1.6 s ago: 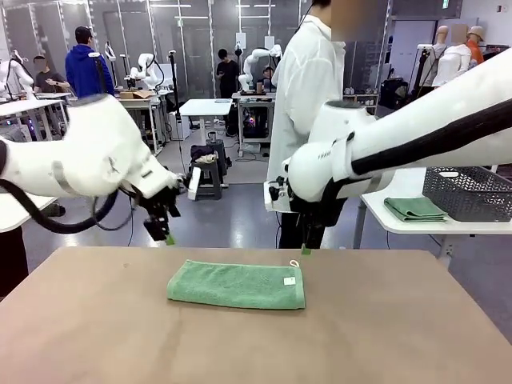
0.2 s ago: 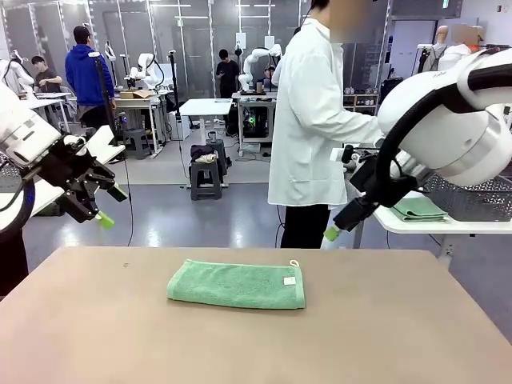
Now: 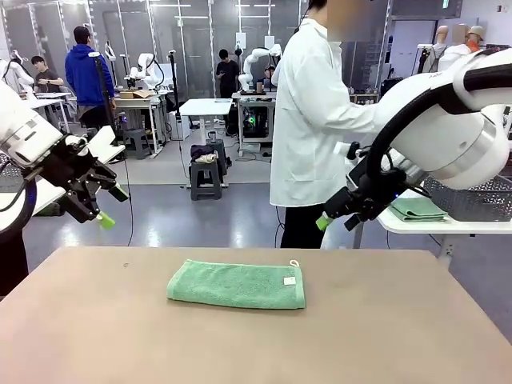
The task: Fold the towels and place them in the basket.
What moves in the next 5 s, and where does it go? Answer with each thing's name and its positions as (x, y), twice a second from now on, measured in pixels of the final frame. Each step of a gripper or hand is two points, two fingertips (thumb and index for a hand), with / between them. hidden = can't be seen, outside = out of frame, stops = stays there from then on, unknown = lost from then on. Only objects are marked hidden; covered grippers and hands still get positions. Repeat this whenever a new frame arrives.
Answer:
hand on the right: outside outside outside outside outside outside outside outside outside (360, 142)/(366, 144) (371, 148)/(377, 150)
robot's right gripper: (346, 229)/(321, 226) (353, 226)/(323, 207) (348, 227)/(319, 207) (346, 235)/(316, 217) (335, 261)/(303, 246) (326, 274)/(293, 262) (322, 277)/(289, 265) (322, 278)/(289, 266) (319, 285)/(287, 276) (311, 292)/(282, 283) (311, 291)/(284, 284)

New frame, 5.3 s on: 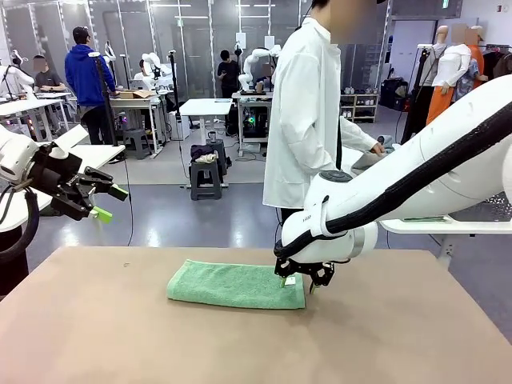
green towel: (237, 285) (237, 285) (237, 285) (237, 285) (238, 285) (251, 286) (265, 284) (268, 281) (255, 282) (245, 283) (243, 284)
hand on the left: outside outside (352, 175)/(354, 181) outside outside outside outside outside outside outside (323, 217)/(318, 222)
hand on the right: (378, 152)/(384, 154) (374, 158)/(381, 159) (372, 162)/(378, 162) outside outside outside outside outside outside outside outside
robot's right gripper: (310, 292)/(284, 284) (311, 291)/(284, 284) (306, 292)/(287, 288) (303, 291)/(289, 288) (296, 290)/(295, 289) (302, 289)/(300, 288) (332, 280)/(329, 280) (308, 247)/(306, 248) (252, 264)/(250, 265) (235, 265)/(233, 265) (234, 268)/(221, 269)

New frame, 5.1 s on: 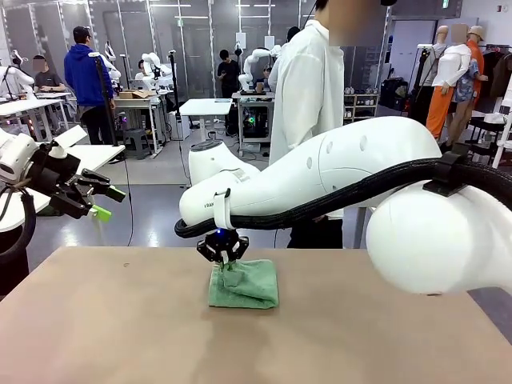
light blue towel: hidden hidden hidden hidden hidden hidden hidden hidden (379, 131) (379, 121) (358, 145)
hand on the left: (323, 217)/(318, 222) (352, 205)/(346, 210) outside outside outside outside outside outside outside outside outside
hand on the right: outside outside outside outside outside outside outside outside (381, 109)/(385, 113) (374, 93)/(380, 96) (358, 113)/(363, 117)
robot's right gripper: (235, 267)/(219, 268) (243, 263)/(212, 263) (277, 257)/(244, 249) (300, 264)/(267, 252) (301, 265)/(268, 253) (301, 265)/(268, 253) (301, 265)/(268, 253) (298, 273)/(267, 263) (289, 279)/(259, 268) (283, 282)/(256, 272) (279, 285)/(257, 277)

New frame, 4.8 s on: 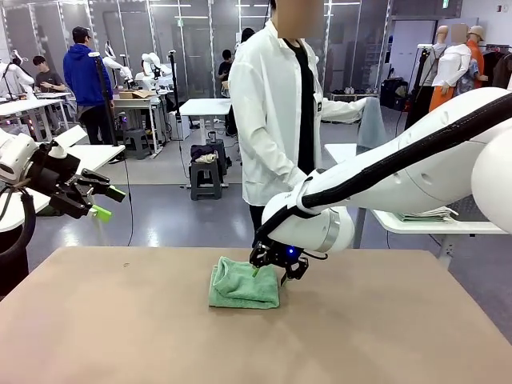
green towel: (244, 283) (244, 283) (244, 284) (244, 285) (244, 285) (255, 285) (296, 285) (361, 281) (406, 278) (415, 278) (416, 280)
light blue towel: (372, 133) (337, 164) (325, 179) (323, 184) (315, 190) (299, 201) (283, 213) (262, 222) (249, 229) (252, 234) (259, 242)
hand on the left: outside (312, 162)/(309, 169) (317, 155)/(315, 162) (320, 158)/(318, 165) (308, 166)/(306, 173) (280, 180)/(276, 187) (256, 189)/(252, 194) (230, 194)/(228, 200) (216, 200)/(213, 205) (222, 204)/(219, 210) (234, 207)/(231, 214)
hand on the right: (369, 100)/(374, 102) (342, 132)/(346, 139) (323, 151)/(324, 158) (325, 155)/(326, 162) (322, 159)/(324, 166) (315, 167)/(319, 172) (307, 177)/(310, 182) (288, 188)/(291, 193) (277, 195)/(279, 200) (280, 200)/(283, 205) (290, 211)/(292, 217)
robot's right gripper: (281, 284)/(255, 274) (277, 286)/(258, 279) (267, 284)/(263, 283) (267, 285)/(264, 284) (266, 285)/(264, 284) (268, 283)/(265, 282) (328, 283)/(325, 283) (407, 278)/(404, 278) (427, 267)/(424, 267) (440, 270)/(427, 268) (454, 265)/(428, 262)

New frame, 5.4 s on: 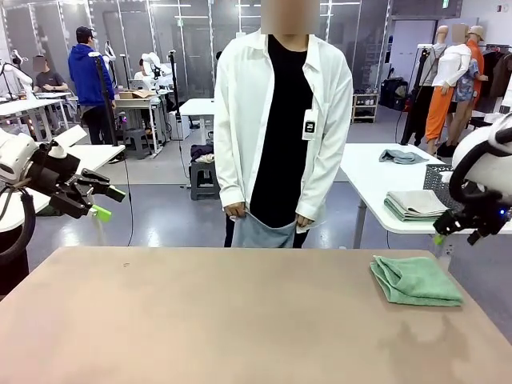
light blue towel: (265, 249) (270, 250) (257, 249) (252, 235) (247, 222) (240, 195) (233, 209) (233, 331) (227, 321) stops
hand on the left: (244, 210)/(242, 217) (248, 211)/(244, 218) (231, 213)/(227, 219) (220, 200)/(216, 207) (208, 187)/(205, 195) (193, 149)/(188, 160) (175, 135)/(169, 153) (179, 271)/(176, 290) (178, 261)/(178, 278) (186, 254)/(187, 270) (244, 235)/(243, 245)
hand on the right: (297, 219)/(299, 226) (306, 222)/(309, 229) (291, 222)/(294, 228) (289, 208)/(294, 215) (288, 195)/(293, 202) (294, 158)/(297, 168) (311, 142)/(305, 159) (300, 269)/(296, 287) (291, 262)/(288, 278) (297, 250)/(299, 264) (319, 224)/(330, 231)
robot's right gripper: (467, 243)/(436, 242) (474, 195)/(433, 189) (480, 187)/(438, 183) (482, 186)/(440, 181) (482, 186)/(439, 181) (482, 186)/(439, 181) (482, 186)/(439, 181) (482, 186)/(439, 181) (482, 186)/(439, 181) (482, 186)/(439, 181) (474, 183)/(437, 183)

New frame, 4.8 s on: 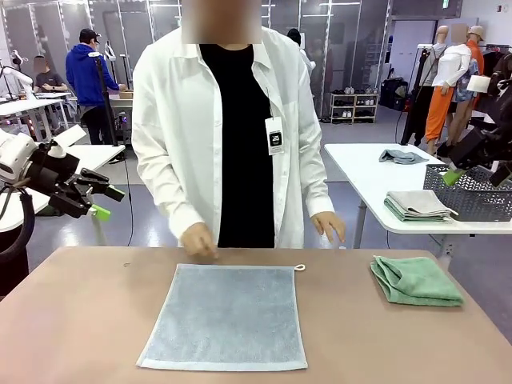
gray-blue towel: (402, 157) (402, 157) (402, 157) (402, 157) (402, 157) (397, 154) (381, 152) (368, 157) (363, 156) (361, 158) (365, 164)
hand on the left: (213, 246)/(216, 258) (290, 218)/(283, 226) (315, 209)/(311, 216) (330, 204)/(328, 210) outside outside (355, 210)/(347, 221) outside outside (368, 139)/(369, 146) (386, 147)/(383, 156)
hand on the right: (321, 234)/(331, 242) (317, 209)/(327, 216) outside outside outside (378, 154)/(382, 158) outside outside outside (352, 128)/(359, 130) outside
robot's left gripper: (109, 217)/(122, 198) (127, 199)/(136, 178) (172, 224)/(176, 196) (148, 241)/(154, 212) (137, 250)/(153, 220) (129, 257)/(147, 226) (130, 257)/(147, 227) (132, 275)/(151, 242) (121, 331)/(142, 292) (123, 358)/(140, 318) (136, 375)/(148, 335)
robot's right gripper: (486, 185)/(446, 181) (420, 179)/(392, 189) (317, 201)/(307, 228) (301, 223)/(308, 255) (300, 233)/(311, 264) (296, 230)/(303, 260) (295, 230)/(302, 261) (287, 240)/(298, 273) (295, 290)/(306, 332) (299, 320)/(303, 361) (299, 344)/outside

